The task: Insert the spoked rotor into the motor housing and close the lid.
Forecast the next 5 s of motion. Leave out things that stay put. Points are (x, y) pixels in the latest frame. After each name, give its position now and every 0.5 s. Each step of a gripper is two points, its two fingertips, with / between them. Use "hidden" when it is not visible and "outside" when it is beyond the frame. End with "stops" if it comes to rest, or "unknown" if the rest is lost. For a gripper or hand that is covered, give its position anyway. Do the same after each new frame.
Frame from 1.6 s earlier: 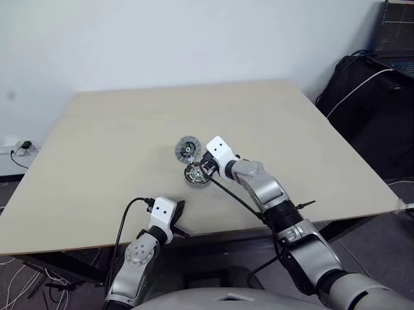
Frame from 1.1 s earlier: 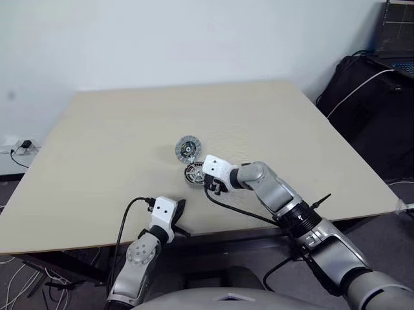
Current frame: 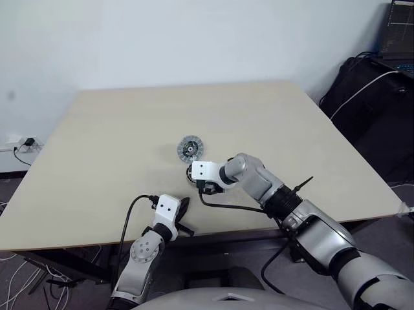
spoked rotor: (199, 173) (198, 173) (200, 175) (208, 176) (211, 180) (215, 184) (216, 187) (216, 187) (218, 187) (221, 187) (224, 185)
round grey motor housing: (199, 176) (198, 176) (200, 176) (208, 178) (212, 182) (215, 186) (216, 189) (216, 189) (218, 189) (221, 189) (223, 187)
round grey housing lid: (190, 149) (189, 150) (191, 150) (203, 150) (214, 155) (225, 159) (231, 163) (233, 163) (236, 164) (239, 165) (248, 169)
right gripper: (201, 185)/(203, 170) (200, 186)/(202, 167) (200, 187)/(204, 166) (204, 187)/(215, 169) (204, 187)/(220, 177) (204, 187)/(225, 185) (200, 185)/(223, 185) (196, 178)/(212, 168) (228, 195)/(230, 182) (228, 195)/(229, 181) (230, 198)/(229, 175)

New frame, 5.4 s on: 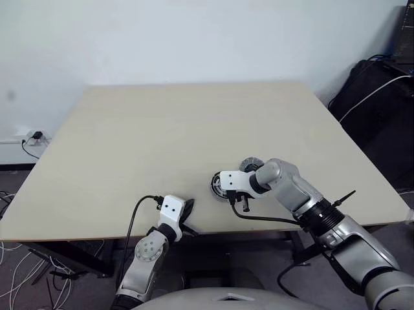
round grey housing lid: (252, 171) (250, 173) (251, 174) (252, 175) (250, 175) (245, 175) (230, 178) (220, 181) stops
right gripper: (226, 197)/(228, 174) (218, 195)/(226, 174) (220, 187)/(235, 168) (247, 154)/(274, 142) (274, 176)/(302, 166) (253, 183)/(270, 173) (231, 186)/(249, 174) (215, 189)/(232, 174) (219, 175)/(234, 167) (216, 185)/(232, 166) (213, 186)/(228, 168)

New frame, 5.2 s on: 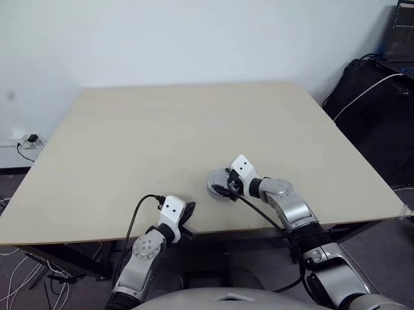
left gripper: (167, 202)/(195, 202) (167, 202)/(195, 202) (167, 202)/(195, 202) (167, 201)/(195, 201) (167, 201)/(195, 201) (167, 201)/(195, 201) (171, 191)/(198, 191) (180, 164)/(208, 166) (195, 173)/(214, 178) (204, 178)/(217, 184) (207, 178)/(219, 184)
right gripper: (212, 186)/(226, 169) (213, 187)/(226, 171) (214, 188)/(226, 172) (215, 188)/(227, 173) (216, 188)/(227, 173) (216, 189)/(228, 172) (216, 189)/(228, 172) (215, 189)/(228, 172) (215, 189)/(228, 172) (218, 191)/(231, 173) (230, 196)/(246, 179)

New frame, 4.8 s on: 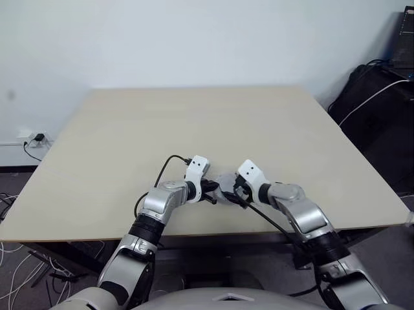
left gripper: (207, 179)/(219, 185) (208, 178)/(219, 183) (207, 178)/(218, 182) (206, 178)/(217, 182) (206, 178)/(216, 181) (205, 178)/(215, 181) (205, 178)/(215, 181) (205, 178)/(214, 182) (204, 178)/(214, 182) (203, 178)/(213, 182) (195, 171)/(204, 171)
right gripper: (221, 192)/(236, 174) (243, 202)/(260, 187) (237, 195)/(250, 189) (231, 189)/(240, 191) (227, 183)/(232, 192) (223, 187)/(228, 196) (223, 188)/(228, 197) (229, 188)/(233, 196) (231, 188)/(235, 196) (230, 192)/(234, 199) (228, 193)/(232, 201)

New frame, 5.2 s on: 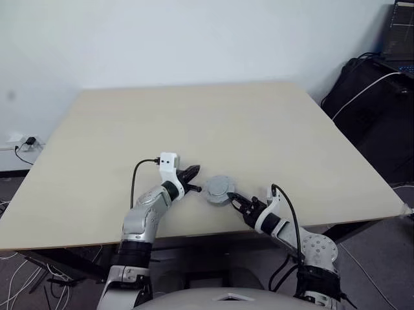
round grey motor housing: (220, 191) (219, 178) (211, 179) (201, 185) (194, 196) (193, 196) (185, 182) (176, 155) (179, 152) (174, 161) (170, 168)
round grey housing lid: (220, 188) (219, 174) (211, 175) (201, 182) (194, 193) (193, 193) (185, 179) (176, 152) (179, 150) (174, 159) (170, 165)
left gripper: (191, 168)/(200, 165) (181, 184)/(184, 180) (187, 194)/(189, 186) (193, 200)/(196, 188) (192, 201)/(196, 187) (192, 201)/(195, 189) (185, 187)/(188, 175) (177, 160)/(179, 148) (178, 154)/(182, 142) (170, 160)/(182, 151) (148, 176)/(175, 179)
right gripper: (227, 193)/(231, 201) (227, 181)/(228, 189) (220, 181)/(222, 190) (211, 187)/(214, 195) (205, 197)/(209, 205) (206, 196)/(210, 204) (208, 197)/(219, 198) (209, 200)/(230, 188) (212, 199)/(234, 188) (215, 199)/(237, 189) (218, 198)/(240, 189)

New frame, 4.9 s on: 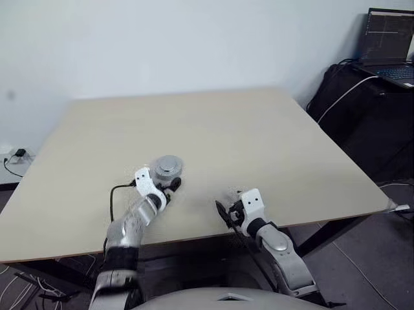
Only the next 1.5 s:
round grey motor housing: (168, 169) (176, 165) stops
round grey housing lid: (168, 166) (176, 162) stops
left gripper: (151, 174)/(179, 178) (133, 184)/(159, 182) (135, 185)/(161, 183) (138, 186)/(164, 184)
right gripper: (215, 200)/(237, 191) (228, 187)/(252, 183) (237, 185)/(263, 183) (240, 185)/(266, 184)

